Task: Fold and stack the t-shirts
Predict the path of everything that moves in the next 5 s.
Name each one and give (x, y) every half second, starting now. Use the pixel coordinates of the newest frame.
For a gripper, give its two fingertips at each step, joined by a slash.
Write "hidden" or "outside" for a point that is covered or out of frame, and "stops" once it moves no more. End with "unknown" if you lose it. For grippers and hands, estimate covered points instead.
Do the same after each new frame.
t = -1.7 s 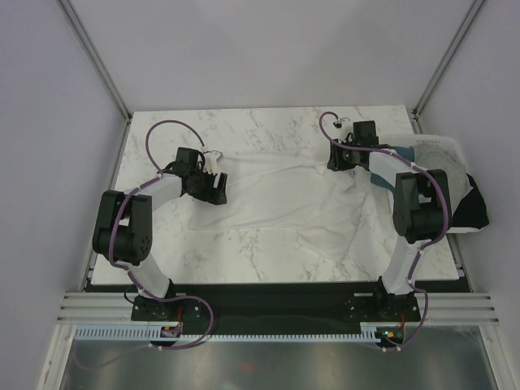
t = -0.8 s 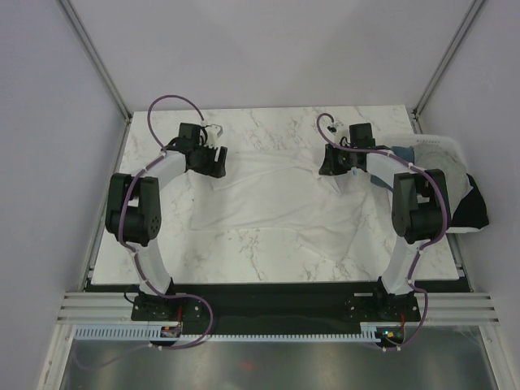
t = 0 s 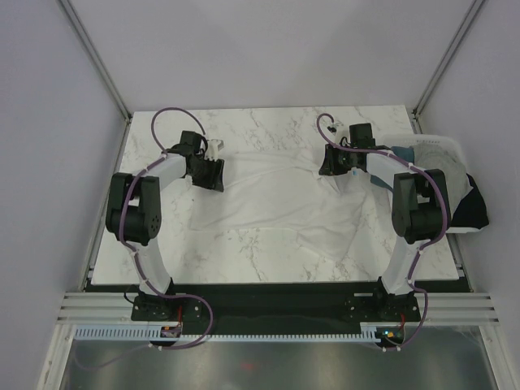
robot's left gripper: (212, 187)/(223, 190) (216, 189)/(219, 190) (215, 183)/(215, 183) (213, 179)/(213, 179) (213, 179)/(213, 179) (213, 179)/(213, 179) (213, 180)/(213, 180) (212, 180)/(212, 180) (206, 178)/(206, 178) (194, 158)/(194, 158) (195, 164)/(195, 164)
robot's right gripper: (320, 173)/(322, 172) (320, 173)/(322, 172) (325, 163)/(330, 162) (336, 185)/(339, 187) (336, 190)/(339, 192) (336, 196)/(340, 199) (336, 196)/(337, 197) (339, 182)/(340, 182) (342, 179)/(342, 179) (344, 149)/(344, 149) (342, 163)/(342, 163)

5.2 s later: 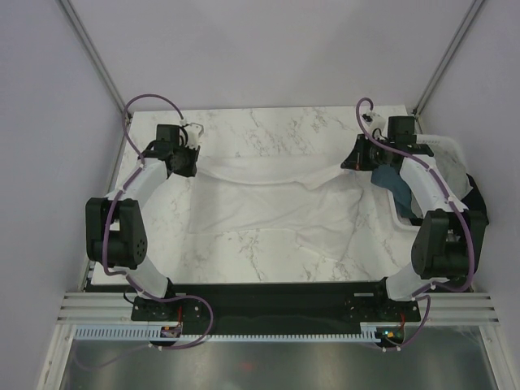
white t-shirt: (282, 200) (281, 200) (281, 200) (281, 200) (281, 200) (281, 200) (281, 200) (281, 197) (280, 191) (279, 184) (277, 183)
robot's left gripper: (195, 170)/(195, 170) (195, 177)/(195, 177) (196, 184)/(196, 184) (179, 170)/(200, 177) (199, 189)/(215, 193) (204, 188)/(220, 191) (201, 172)/(217, 175) (199, 167)/(215, 169) (198, 154)/(214, 156) (190, 138)/(210, 140) (187, 176)/(209, 182)
robot's right gripper: (342, 165)/(342, 165) (340, 171)/(340, 171) (346, 182)/(346, 182) (349, 171)/(355, 170) (309, 189)/(314, 185) (304, 196)/(308, 192) (316, 172)/(322, 169) (320, 168)/(326, 166) (319, 158)/(325, 158) (327, 154)/(334, 153) (330, 200)/(336, 194)

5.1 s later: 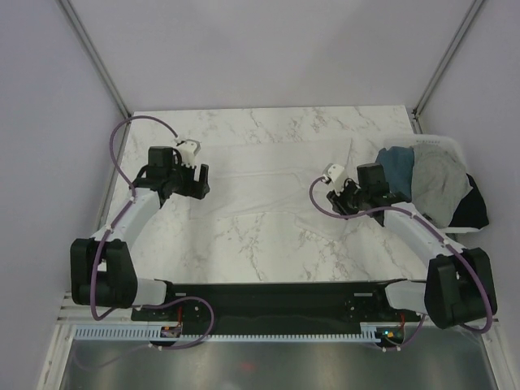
white t-shirt: (277, 183) (277, 183) (277, 183) (277, 183) (277, 183) (277, 183) (277, 183) (277, 181) (275, 175) (273, 169) (271, 165)
robot's left gripper: (187, 182)/(208, 188) (184, 179)/(206, 185) (184, 181)/(205, 187) (184, 181)/(205, 187) (176, 193)/(194, 197) (180, 211)/(193, 213) (192, 217)/(195, 217) (194, 215)/(194, 215) (191, 186)/(191, 186) (193, 165)/(193, 165) (192, 165)/(192, 165)
robot's right gripper: (332, 208)/(337, 202) (333, 230)/(336, 222) (335, 241)/(337, 234) (335, 243)/(336, 237) (336, 239)/(336, 239) (336, 238)/(336, 238) (336, 237)/(336, 237) (337, 231)/(337, 231) (338, 187)/(338, 187) (340, 157)/(340, 157) (340, 141)/(340, 141)

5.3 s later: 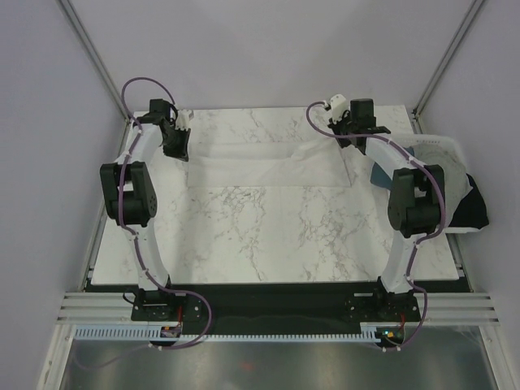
robot's left gripper: (188, 160)/(188, 160) (186, 161)/(194, 162) (190, 150)/(204, 153) (203, 175)/(216, 177) (204, 190)/(217, 193) (202, 196)/(216, 200) (191, 181)/(205, 189) (193, 189)/(206, 197) (213, 204)/(224, 216) (237, 213)/(244, 227) (261, 224)/(264, 240)
robot's right gripper: (337, 137)/(337, 137) (334, 136)/(338, 134) (330, 135)/(338, 131) (318, 165)/(325, 164) (314, 156)/(320, 155) (313, 145)/(320, 145) (316, 151)/(324, 152) (311, 160)/(318, 161) (305, 145)/(312, 146) stops

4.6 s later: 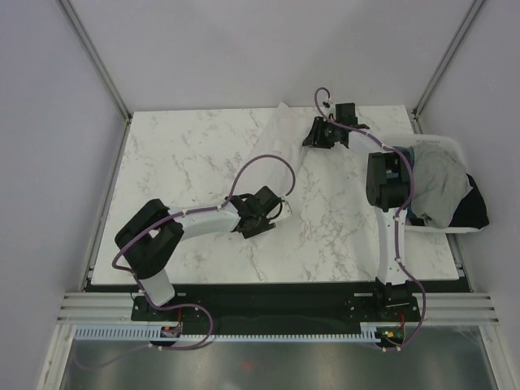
white t-shirt: (271, 168) (273, 175) (271, 176) (271, 176) (271, 177) (271, 177) (271, 177) (271, 177) (275, 178) (281, 180) (283, 182)
robot's left gripper: (243, 215)/(249, 230) (262, 225)/(265, 241) (250, 221)/(255, 239) (254, 226)/(258, 247) (267, 240)/(269, 260) (283, 247)/(285, 266) (288, 233)/(291, 252) (265, 235)/(267, 243) (265, 240)/(267, 248) (293, 242)/(294, 250) (302, 238)/(303, 246)
robot's right gripper: (304, 145)/(310, 146) (306, 147)/(313, 147) (307, 146)/(314, 147) (305, 145)/(312, 146) (302, 145)/(309, 146) (300, 142)/(306, 143) (301, 143)/(308, 144) (302, 143)/(309, 144) (303, 143)/(309, 144) (302, 138)/(308, 139) (298, 136)/(305, 137)

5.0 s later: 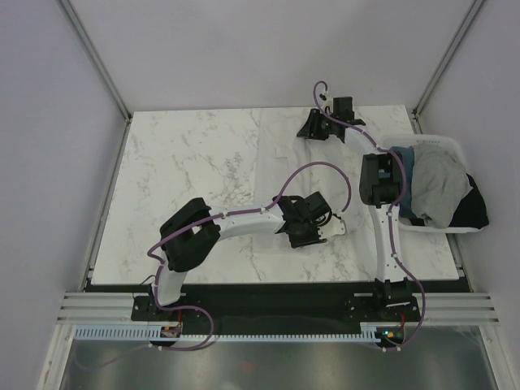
white t-shirt: (283, 182) (283, 182) (283, 182) (283, 182) (283, 182) (283, 182) (283, 182) (283, 182) (283, 181) (283, 175) (284, 161)
robot's left gripper: (302, 238)/(303, 246) (300, 213)/(303, 231) (263, 179)/(279, 196) (234, 202)/(252, 204) (242, 218)/(254, 214) (241, 233)/(252, 228) (249, 242)/(259, 238) (252, 242)/(259, 239) (257, 243)/(257, 243) (263, 223)/(263, 223) (261, 191)/(261, 191)
robot's right gripper: (298, 136)/(304, 137) (313, 125)/(322, 125) (328, 143)/(343, 144) (322, 179)/(335, 183) (314, 208)/(325, 216) (307, 230)/(319, 237) (309, 244)/(319, 251) (303, 248)/(310, 252) (304, 246)/(304, 246) (302, 231)/(302, 231) (308, 196)/(308, 196)

